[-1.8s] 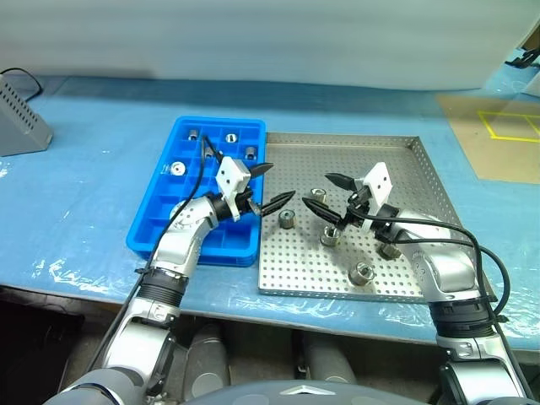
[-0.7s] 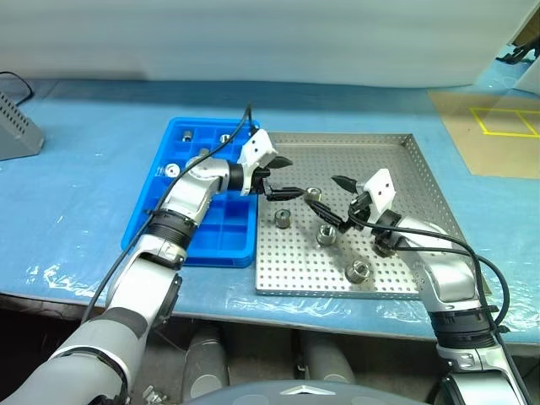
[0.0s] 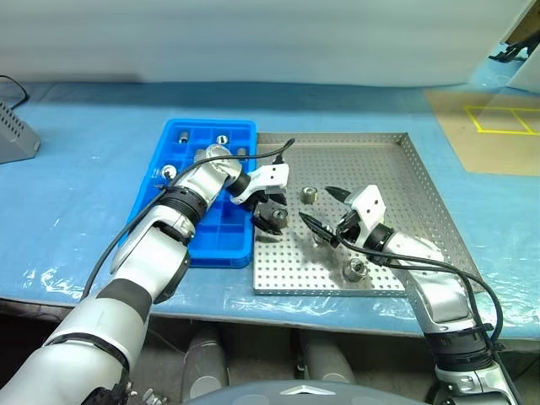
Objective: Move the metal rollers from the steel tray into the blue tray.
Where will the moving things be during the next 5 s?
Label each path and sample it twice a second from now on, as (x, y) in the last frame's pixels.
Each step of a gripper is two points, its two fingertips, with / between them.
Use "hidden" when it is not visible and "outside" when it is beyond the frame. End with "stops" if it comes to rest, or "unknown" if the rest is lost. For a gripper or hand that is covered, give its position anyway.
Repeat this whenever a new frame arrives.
metal roller: (279, 218) (278, 219) (276, 217) (273, 219) (274, 218) (273, 220) (278, 201) (280, 142) (234, 159) (187, 176) (167, 190)
metal roller: (309, 195) (310, 196) (307, 195) (306, 195) (307, 195) (306, 195) (304, 194) (305, 194) (311, 196) (317, 198) (320, 199)
metal roller: (321, 235) (323, 235) (320, 234) (320, 234) (320, 234) (319, 234) (319, 233) (320, 233) (325, 236) (330, 238) (333, 239)
metal roller: (354, 270) (355, 270) (353, 269) (353, 269) (354, 269) (351, 269) (350, 268) (352, 269) (357, 271) (362, 274) (365, 276)
left gripper: (286, 204)/(281, 234) (288, 213)/(285, 229) (289, 213)/(287, 229) (289, 189)/(284, 217) (284, 201)/(276, 233) (279, 212)/(270, 235) (284, 194)/(278, 209) (283, 136)/(286, 148) (232, 153)/(241, 160) (181, 169)/(195, 172) (159, 184)/(175, 185)
right gripper: (325, 187)/(299, 213) (322, 187)/(295, 214) (322, 186)/(295, 214) (322, 186)/(295, 213) (319, 186)/(293, 213) (317, 189)/(291, 215) (315, 190)/(289, 216) (310, 186)/(285, 215) (303, 186)/(281, 217) (295, 186)/(277, 219) (291, 187)/(274, 221)

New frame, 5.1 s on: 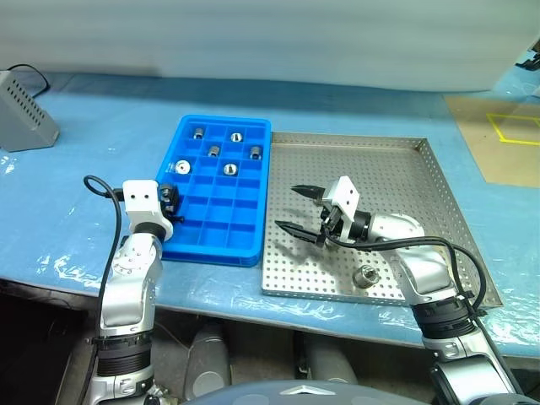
metal roller: (166, 193) hidden hidden (157, 212) (150, 215) (141, 220) (135, 224) (149, 216) hidden hidden (167, 207)
metal roller: (321, 199) (319, 198) (318, 197) (311, 195) (305, 193) (299, 192) (293, 161) (251, 134) (223, 159) (202, 184) hidden
metal roller: (333, 239) (332, 239) (331, 236) (324, 235) (318, 232) (311, 230) (306, 230) (317, 233) (328, 236) (337, 239) (333, 238)
metal roller: hidden hidden hidden hidden (355, 213) (350, 211) (344, 209) hidden hidden hidden hidden
metal roller: hidden hidden (391, 249) (383, 245) (376, 240) (369, 236) (365, 234) (375, 241) (386, 248) (396, 254) (393, 251)
metal roller: (365, 277) (363, 275) (362, 274) (356, 271) (351, 268) (344, 265) (340, 263) (351, 267) (360, 273) (368, 278) (365, 276)
left gripper: (159, 186)/(175, 187) (148, 180)/(197, 183) (236, 143)/(265, 159) (286, 137)/(310, 158) (299, 165)/(319, 187) (302, 182)/(313, 198) (295, 154)/(308, 166) (248, 125)/(268, 132) (219, 152)/(238, 156) (192, 174)/(215, 177) (249, 155)/(275, 167)
right gripper: (291, 187)/(274, 222) (294, 188)/(277, 220) (329, 171)/(305, 197) (343, 176)/(317, 201) (351, 186)/(323, 210) (359, 189)/(329, 212) (353, 184)/(325, 209) (321, 177)/(298, 206) (307, 178)/(288, 208) (297, 178)/(281, 208) (314, 176)/(294, 205)

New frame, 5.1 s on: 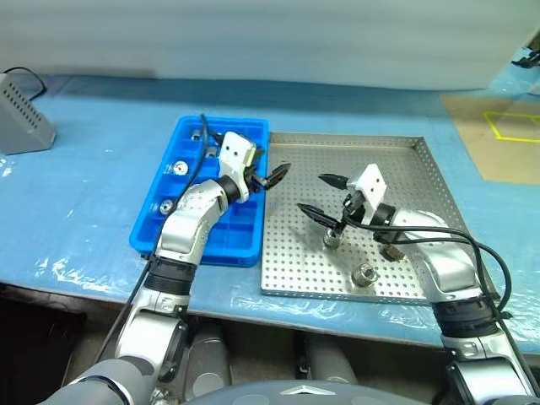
metal roller: (167, 207) (153, 214) (140, 221) (132, 226) (135, 224) (139, 222) (170, 205) (172, 204) hidden hidden (181, 199)
metal roller: hidden (185, 194) (172, 198) (163, 202) (166, 201) (170, 199) hidden hidden (205, 186) stops
metal roller: (332, 238) (320, 233) (310, 230) (315, 225) (300, 197) (280, 162) (236, 157) (216, 178) (201, 195) (197, 208) (194, 220)
metal roller: hidden (360, 215) (348, 211) (341, 208) (344, 209) (348, 210) hidden hidden hidden hidden hidden
metal roller: (392, 251) hidden (370, 235) (363, 231) (365, 233) (368, 236) (395, 253) (397, 254) hidden hidden hidden
metal roller: (364, 275) (353, 268) (343, 264) (337, 261) (340, 262) (343, 263) (367, 277) (369, 278) (371, 279) stops
left gripper: (264, 150)/(290, 164) (316, 190)/(330, 214) (327, 222)/(333, 251) (319, 225)/(329, 249) (298, 192)/(310, 210) (277, 154)/(288, 165) (227, 154)/(244, 161) (207, 175)/(225, 180) (190, 193)/(210, 197) (182, 193)/(211, 198) (175, 194)/(213, 199)
right gripper: (318, 175)/(297, 204) (348, 191)/(324, 219) (370, 193)/(343, 221) (375, 192)/(344, 218) (360, 187)/(332, 214) (341, 184)/(318, 212) (309, 181)/(293, 212) (299, 183)/(284, 214) (293, 189)/(280, 220) (288, 191)/(276, 222) (284, 193)/(273, 225)

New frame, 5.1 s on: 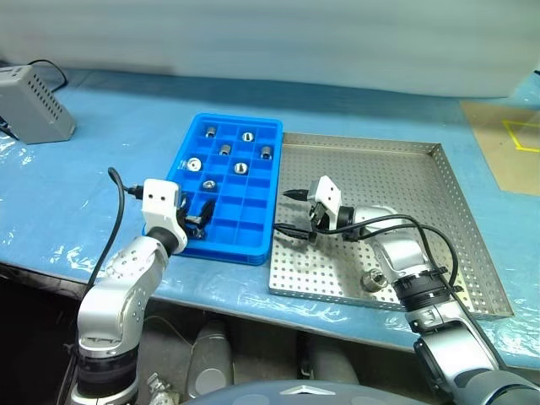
metal roller: (181, 199) hidden hidden hidden (150, 216) (152, 215) (156, 212) (159, 211) hidden hidden (175, 197)
metal roller: (209, 185) hidden hidden hidden (179, 195) (181, 195) (185, 194) hidden hidden (206, 181) (204, 181)
metal roller: (193, 223) hidden hidden hidden (167, 246) hidden hidden hidden (179, 238) (191, 229) (191, 228)
metal roller: hidden hidden hidden hidden (356, 217) (353, 215) (340, 208) (314, 187) (270, 140) (230, 155) (224, 173)
metal roller: (374, 281) (368, 277) (360, 273) (353, 268) (349, 266) (351, 267) (354, 269) (356, 269) (355, 267) (366, 278) hidden
left gripper: (173, 194)/(213, 199) (215, 172)/(246, 180) (256, 159)/(279, 173) (283, 163)/(303, 181) (295, 165)/(314, 186) (286, 162)/(305, 183) (270, 161)/(290, 180) (251, 161)/(273, 178) (214, 166)/(239, 181) (196, 174)/(223, 190) (188, 173)/(216, 190)
right gripper: (283, 193)/(273, 225) (302, 190)/(285, 219) (329, 192)/(307, 217) (361, 203)/(338, 223) (375, 208)/(352, 224) (360, 205)/(344, 218) (343, 197)/(335, 203) (318, 174)/(310, 181) (275, 129)/(266, 135) (232, 144)/(225, 152) (224, 161)/(218, 171)

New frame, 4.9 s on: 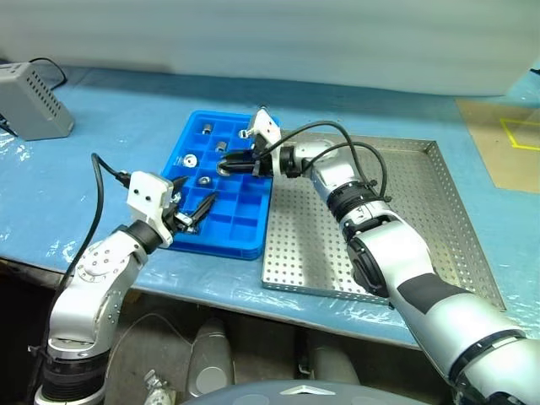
metal roller: (175, 197) hidden hidden (165, 203) (150, 210) (150, 212) (146, 214) (158, 208) hidden hidden hidden
metal roller: (204, 181) (204, 181) (206, 181) (193, 186) (181, 191) (181, 192) (176, 193) (187, 189) (202, 183) (206, 182) (201, 184)
metal roller: (224, 168) (225, 195) (227, 205) hidden hidden hidden hidden hidden (224, 208) stops
metal roller: hidden hidden hidden (391, 247) (379, 240) (379, 240) (372, 242) (312, 178) (251, 173) (251, 184) (250, 191)
metal roller: hidden hidden (364, 276) (357, 271) (347, 265) (348, 266) (344, 264) (354, 271) (362, 276) stops
left gripper: (188, 176)/(216, 193) (190, 162)/(218, 178) (203, 173)/(228, 188) (252, 175)/(273, 193) (282, 174)/(300, 195) (284, 174)/(302, 195) (275, 180)/(291, 200) (243, 177)/(263, 196) (208, 187)/(231, 204) (204, 185)/(229, 202) (225, 179)/(248, 197)
right gripper: (224, 156)/(218, 165) (224, 183)/(218, 194) (238, 169)/(233, 190) (315, 160)/(305, 181) (359, 188)/(345, 206) (382, 225)/(370, 241) (377, 235)/(364, 248) (314, 170)/(303, 187) (254, 168)/(246, 183) (252, 171)/(244, 191) (273, 171)/(265, 195)

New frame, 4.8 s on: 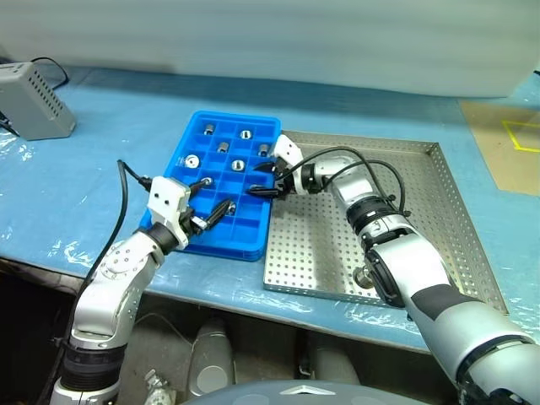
metal roller: hidden (166, 202) (154, 209) (151, 211) (151, 211) (153, 210) (164, 205) hidden (187, 195) (187, 195) hidden
metal roller: (206, 182) (195, 186) (184, 190) (181, 191) (181, 191) (183, 190) hidden (209, 181) (218, 180) stops
metal roller: (228, 208) hidden hidden hidden hidden hidden (215, 210) (227, 207) (238, 206) stops
metal roller: (255, 190) (243, 192) hidden hidden hidden (235, 193) (243, 192) (254, 191) (265, 190) stops
metal roller: (364, 278) (360, 273) (351, 267) (348, 265) (347, 260) (330, 217) (297, 189) (278, 198) (265, 209) (259, 226) (255, 229)
left gripper: (207, 181)/(231, 200) (252, 175)/(273, 192) (269, 173)/(288, 192) (270, 176)/(288, 196) (264, 180)/(283, 199) (253, 179)/(273, 197) (227, 175)/(251, 193) (200, 186)/(225, 203) (186, 193)/(215, 206) (186, 191)/(215, 204) (206, 183)/(231, 199)
right gripper: (253, 168)/(246, 192) (304, 176)/(294, 200) (332, 211)/(323, 234) (346, 240)/(341, 265) (349, 249)/(342, 271) (334, 208)/(324, 225) (300, 180)/(291, 197) (280, 189)/(273, 207) (266, 200)/(261, 219) (259, 202)/(259, 229) (270, 197)/(268, 225)

